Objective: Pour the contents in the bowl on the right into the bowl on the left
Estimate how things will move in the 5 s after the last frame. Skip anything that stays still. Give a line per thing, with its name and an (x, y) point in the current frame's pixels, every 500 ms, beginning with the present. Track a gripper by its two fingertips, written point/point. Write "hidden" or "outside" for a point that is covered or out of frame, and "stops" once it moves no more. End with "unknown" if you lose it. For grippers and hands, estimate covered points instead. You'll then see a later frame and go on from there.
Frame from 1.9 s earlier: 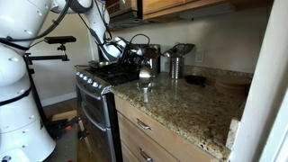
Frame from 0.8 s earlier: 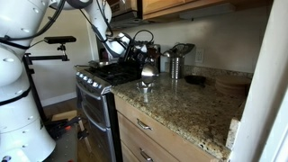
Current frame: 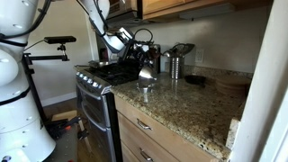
small steel bowl: (148, 76) (147, 78) (146, 80) (147, 82) (149, 85) (150, 85) (152, 86) (153, 86) (155, 88) (159, 91) (163, 94)
gripper: (153, 68)/(153, 69) (152, 69)/(152, 70) (153, 71)/(152, 72) (155, 74)/(154, 75) (158, 79)/(157, 80) (161, 81)/(161, 82) (163, 84)/(162, 84) (164, 85)/(163, 85) (166, 87)/(165, 87) (170, 91)/(169, 91) (175, 93)/(174, 93)

